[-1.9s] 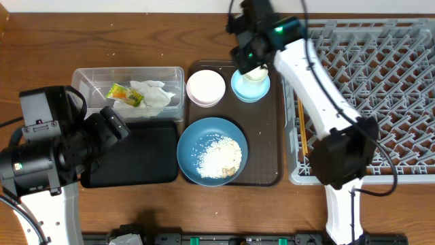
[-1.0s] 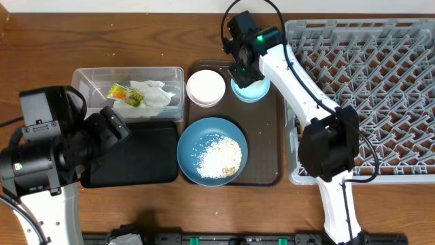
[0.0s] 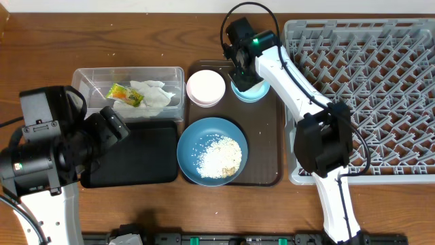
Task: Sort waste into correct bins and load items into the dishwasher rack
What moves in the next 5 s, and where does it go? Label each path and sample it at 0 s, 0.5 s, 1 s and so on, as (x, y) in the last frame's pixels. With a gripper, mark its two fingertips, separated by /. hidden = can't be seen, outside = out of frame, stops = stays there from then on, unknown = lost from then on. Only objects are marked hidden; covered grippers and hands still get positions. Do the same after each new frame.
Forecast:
white cup: (255, 76) (257, 74) (278, 29) (294, 37) (283, 48) (289, 46) (294, 52) (299, 58) stops
robot's right gripper: (245, 83)/(248, 82) (246, 77)/(246, 77) (281, 31)/(281, 31) (296, 38)/(296, 38) (288, 49)/(288, 49) (293, 54)/(293, 54) (300, 61)/(300, 61) (306, 66)/(306, 66) (309, 70)/(309, 70) (278, 59)/(286, 55) (238, 90)/(247, 82)

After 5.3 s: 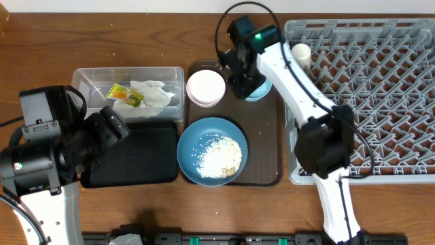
small light blue bowl: (252, 82) (252, 82) (258, 73) (264, 64) (300, 70) (304, 75) (302, 75) (302, 77) (310, 81) (313, 88) (314, 96)
robot's right gripper: (238, 96)/(246, 90) (239, 101)/(244, 97) (241, 99)/(241, 99) (259, 68)/(259, 68) (289, 78)/(289, 78) (307, 78)/(307, 78) (306, 78)/(306, 78) (305, 84)/(305, 84) (313, 90)/(313, 90) (329, 92)/(332, 94) (340, 80)/(352, 91)

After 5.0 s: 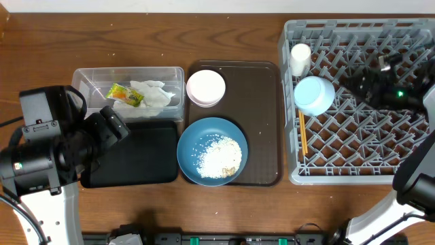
small pink bowl: (205, 88) (205, 88) (205, 88) (205, 88) (205, 88) (205, 88) (209, 88) (217, 88) (217, 86) hidden hidden
robot's right gripper: (340, 81)/(351, 91) (289, 77)/(319, 70) (210, 98)/(229, 81) (199, 105)/(202, 101) (195, 105)/(200, 99) (196, 108)/(200, 101) (201, 110)/(205, 105) (212, 109)/(217, 103) (208, 107)/(216, 98) (203, 106)/(210, 98) (206, 107)/(210, 102)

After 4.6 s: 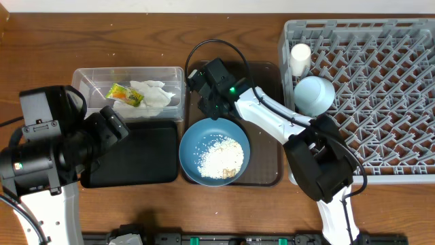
small pink bowl: hidden hidden hidden hidden (328, 106) (317, 127) (310, 125) (307, 127) (307, 129) stops
robot's right gripper: (204, 105)/(209, 98) (207, 107)/(211, 103) (208, 103)/(209, 101) (213, 90)/(213, 90) (314, 111)/(314, 111) (306, 130)/(306, 130) (310, 120)/(310, 120) (310, 126)/(310, 126) (315, 129)/(315, 129) (316, 133)/(316, 133) (327, 131)/(327, 131)

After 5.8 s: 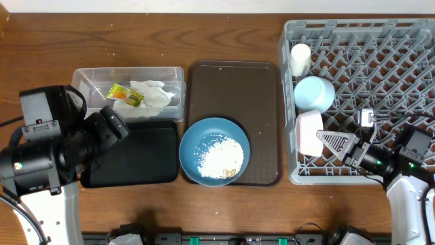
small pink bowl: (309, 133) (307, 132) (305, 131) (308, 131) (318, 132) (321, 140) (322, 150) stops
robot's left gripper: (92, 147)/(121, 123) (92, 147)/(121, 123) (92, 147)/(121, 123) (92, 147)/(121, 123) (92, 147)/(121, 123) (92, 147)/(121, 123) (92, 147)/(121, 123) (92, 147)/(121, 123) (92, 147)/(121, 123) (92, 119)/(112, 101) (167, 137)/(167, 136)
robot's right gripper: (317, 133)/(317, 133) (311, 135)/(311, 135) (310, 136)/(310, 136) (309, 135)/(309, 135) (319, 137)/(319, 136) (330, 138)/(332, 141) (346, 118)/(358, 130) (327, 115)/(362, 121) (300, 108)/(336, 107) stops

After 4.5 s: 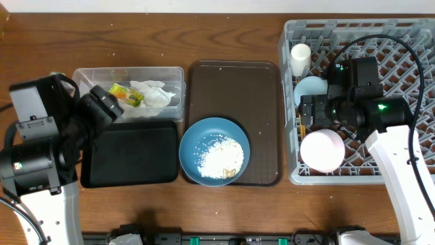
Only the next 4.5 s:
blue plate with rice: (214, 152) (214, 152) (214, 152) (214, 152) (214, 152) (213, 151) (213, 150) (219, 149) (224, 149) (215, 143)
robot's left gripper: (92, 119)/(112, 101) (167, 137)/(167, 136) (223, 144)/(236, 145) (240, 145)/(252, 147) (244, 148)/(254, 150) (243, 150)/(249, 152) (245, 149)/(247, 149) (252, 153)/(253, 153) (252, 157)/(253, 157) (244, 151)/(245, 151)

